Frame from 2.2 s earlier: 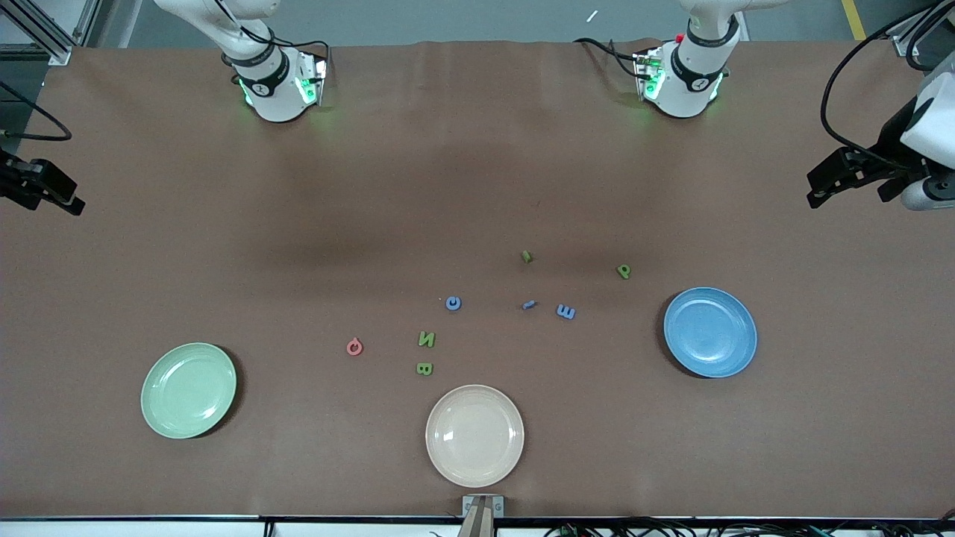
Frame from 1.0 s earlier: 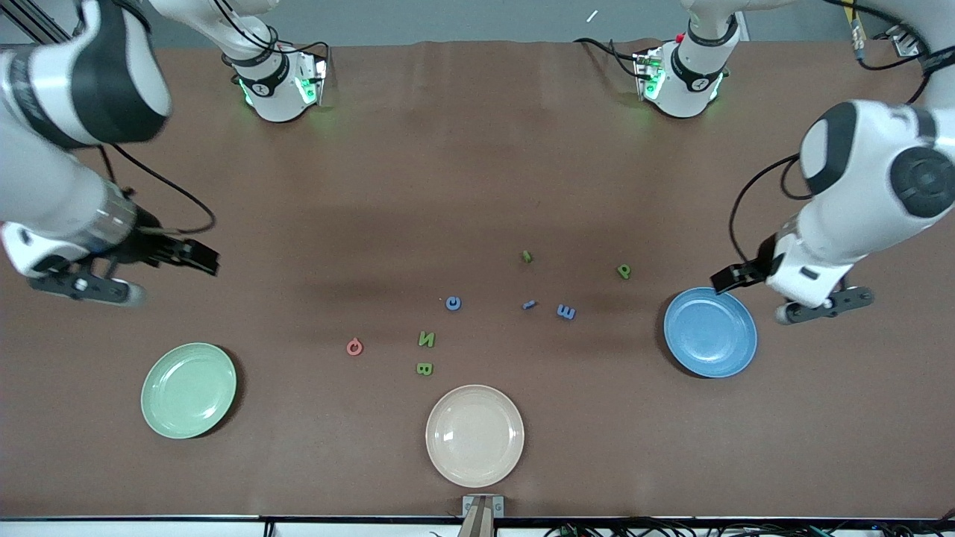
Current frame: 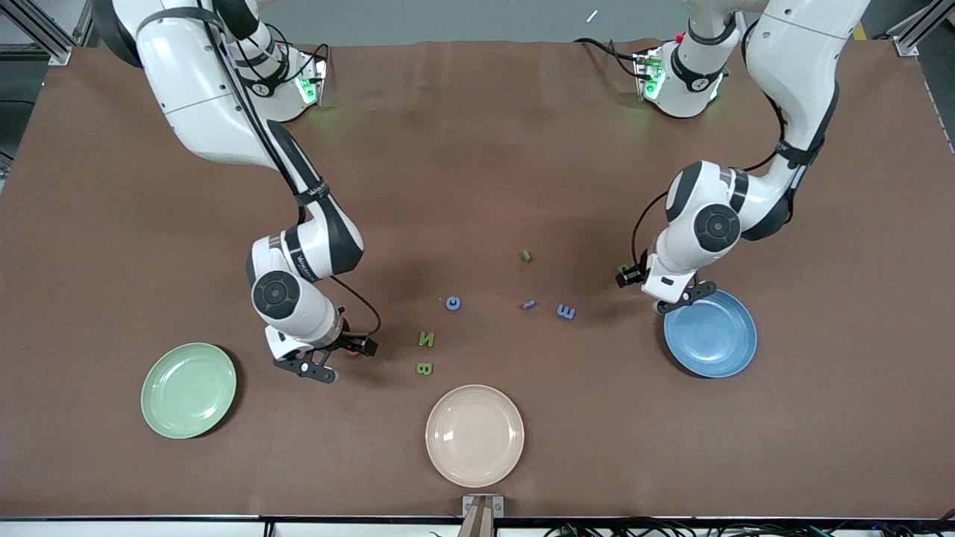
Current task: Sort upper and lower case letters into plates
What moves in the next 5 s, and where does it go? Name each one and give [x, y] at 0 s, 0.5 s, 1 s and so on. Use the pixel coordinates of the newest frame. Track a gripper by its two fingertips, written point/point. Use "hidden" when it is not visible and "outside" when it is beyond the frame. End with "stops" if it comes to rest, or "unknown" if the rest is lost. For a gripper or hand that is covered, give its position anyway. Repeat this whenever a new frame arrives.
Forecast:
red letter Q: [354, 348] [354, 348] [354, 349] hidden hidden [197, 389] stops
robot's left gripper: [625, 280]/[651, 268] [612, 276]/[635, 266] [618, 271]/[630, 266] [640, 293]/[647, 289] [703, 320]/[703, 320] [652, 303]/[662, 295] [618, 284]/[632, 272] [616, 280]/[629, 270] [635, 300]/[644, 293] [721, 327]/[732, 319] [671, 335]/[702, 312]
robot's right gripper: [331, 340]/[367, 351] [345, 342]/[372, 350] [349, 348]/[363, 352] [291, 369]/[307, 372] [190, 387]/[207, 385] [190, 391]/[233, 389] [315, 362]/[353, 373] [382, 341]/[420, 352] [408, 336]/[444, 343] [419, 342]/[433, 344] [367, 361]/[381, 363]

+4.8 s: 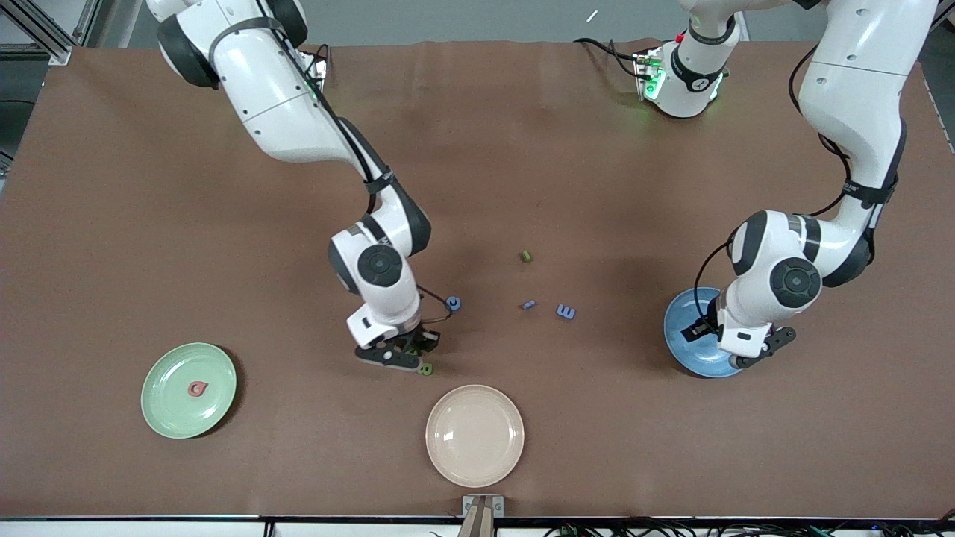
blue letter G: [452, 303] [452, 303] [452, 303] [452, 303] [452, 303] [452, 303] [452, 303] [452, 303] hidden [281, 382] [263, 384]
blue letter m: [566, 312] [566, 312] hidden hidden hidden hidden hidden hidden [703, 327] stops
robot's left gripper: [690, 331]/[716, 314] [601, 335]/[627, 306] [560, 335]/[576, 303] [566, 323]/[578, 296] [567, 315]/[572, 305] [644, 355]/[649, 345] [709, 339]/[717, 330] [664, 336]/[690, 309] [562, 314]/[595, 296] [529, 312]/[557, 303] [521, 311]/[547, 302]
robot's right gripper: [401, 350]/[415, 353] [271, 386]/[287, 385] [177, 391]/[199, 384] [220, 384]/[263, 376] [342, 345]/[382, 353] [412, 302]/[448, 318] [434, 288]/[467, 304] [446, 296]/[460, 303] [419, 322]/[431, 328] [300, 372]/[314, 374] [207, 382]/[222, 379]

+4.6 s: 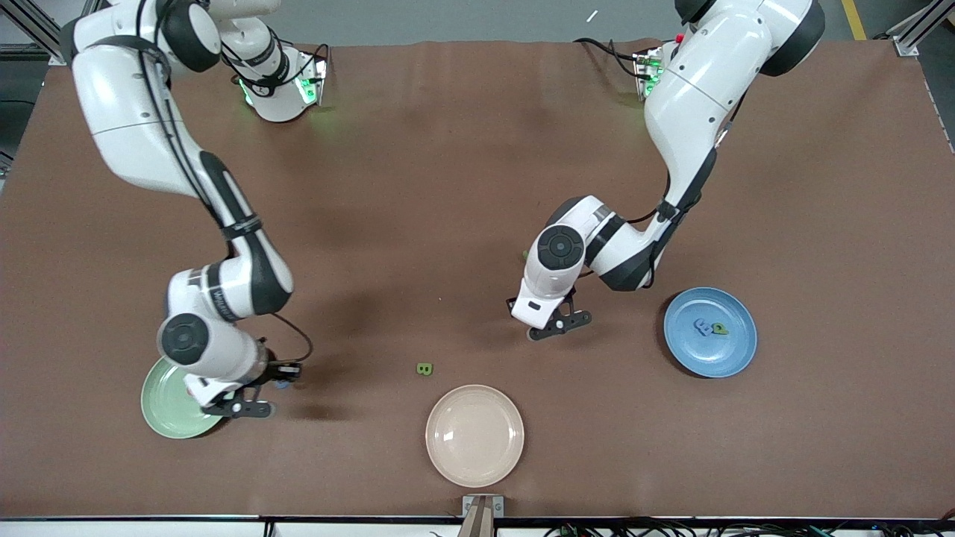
blue letter G: [281, 382] [258, 384] [235, 387] [212, 389] [212, 389] [212, 389] [212, 389] [212, 389] hidden hidden [212, 389]
robot's left gripper: [524, 311]/[551, 302] [519, 309]/[544, 301] [521, 305]/[536, 300] [535, 317]/[545, 312] [635, 339]/[645, 332] [710, 317]/[723, 311] [660, 307]/[698, 292] [558, 272]/[592, 259] [513, 258]/[539, 244] [518, 253]/[537, 243] [526, 255]/[536, 249]
robot's right gripper: [273, 377]/[287, 377] [195, 383]/[211, 379] [193, 387]/[232, 381] [284, 377]/[324, 385] [371, 378]/[410, 385] [402, 370]/[441, 372] [411, 371]/[439, 372] [405, 380]/[419, 380] [309, 393]/[325, 392] [196, 404]/[213, 399] [163, 402]/[194, 392]

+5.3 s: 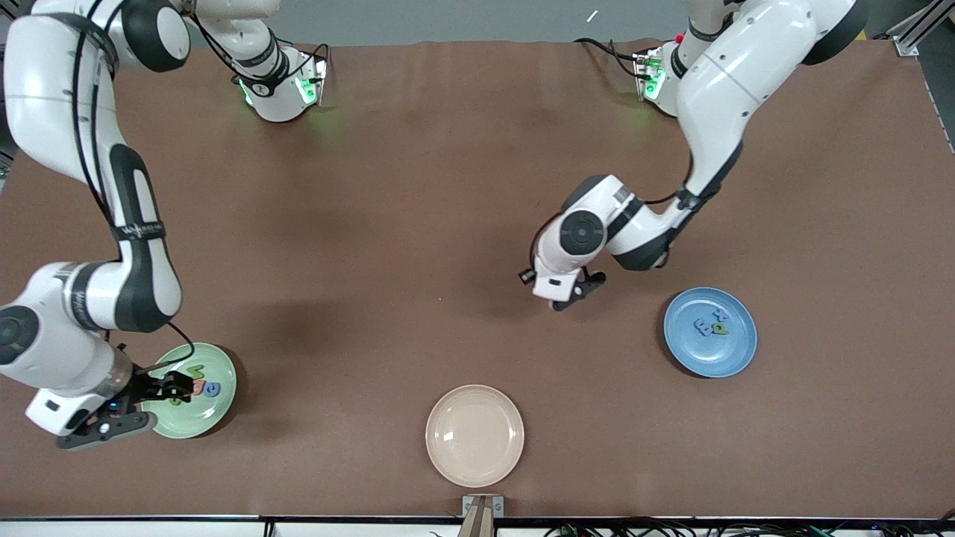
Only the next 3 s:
robot's left gripper: [541, 271]/[545, 269] [680, 331]/[682, 327] [697, 335]/[712, 320] [801, 315]/[854, 290] [839, 243]/[910, 227] [824, 196]/[889, 186] [779, 184]/[841, 176]
robot's right gripper: [135, 412]/[185, 398] [67, 354]/[128, 349] [12, 270]/[83, 271] [30, 220]/[94, 222] [42, 210]/[106, 211] [35, 191]/[100, 193] [32, 188]/[97, 190]

